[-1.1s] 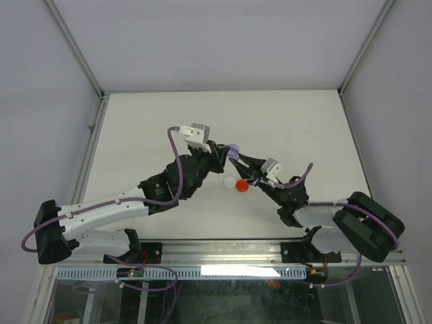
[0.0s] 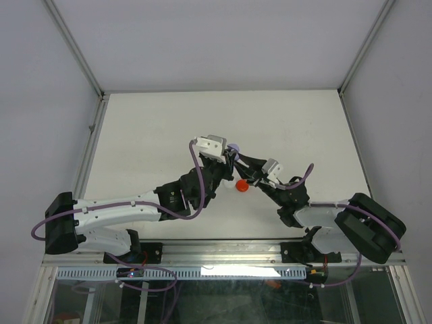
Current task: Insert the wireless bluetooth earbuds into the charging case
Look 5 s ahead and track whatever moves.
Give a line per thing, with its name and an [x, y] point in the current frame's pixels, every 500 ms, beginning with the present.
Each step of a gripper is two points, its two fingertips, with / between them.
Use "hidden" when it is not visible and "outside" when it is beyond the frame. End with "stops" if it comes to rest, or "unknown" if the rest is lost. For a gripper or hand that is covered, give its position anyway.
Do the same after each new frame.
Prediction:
purple round charging case: [233, 152] [233, 152] [233, 152] [234, 151] [233, 151] [230, 155] [229, 158] [228, 160] [227, 161] [239, 161] [254, 171]
robot's left gripper: [232, 150]/[235, 151] [229, 150]/[232, 151] [230, 152]/[235, 154] [230, 155]/[244, 160] [224, 149]/[238, 153] [206, 139]/[222, 145] [222, 151]/[232, 158] [225, 154]/[232, 161] [221, 154]/[227, 162] [185, 142]/[203, 147] [149, 144]/[175, 145]
robot's right gripper: [231, 155]/[234, 152] [231, 155]/[234, 152] [231, 155]/[234, 152] [231, 155]/[234, 152] [231, 155]/[234, 152] [229, 158]/[231, 155] [227, 162]/[229, 158] [227, 161]/[229, 157] [224, 163]/[225, 160] [236, 163]/[237, 161] [256, 173]/[258, 173]

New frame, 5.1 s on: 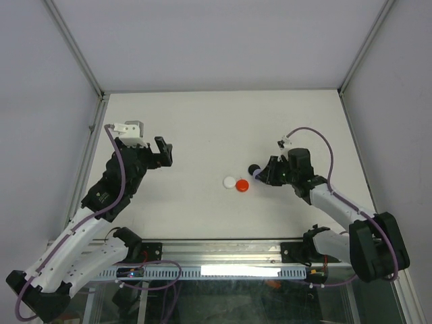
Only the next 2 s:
robot's left gripper: [144, 145]/[170, 145] [129, 145]/[154, 140] [128, 148]/[153, 144] [123, 155]/[146, 151] [129, 156]/[152, 153]
robot's right gripper: [257, 177]/[260, 177] [252, 180]/[256, 181] [257, 174]/[274, 178] [280, 165]/[302, 169] [295, 162]/[319, 167]

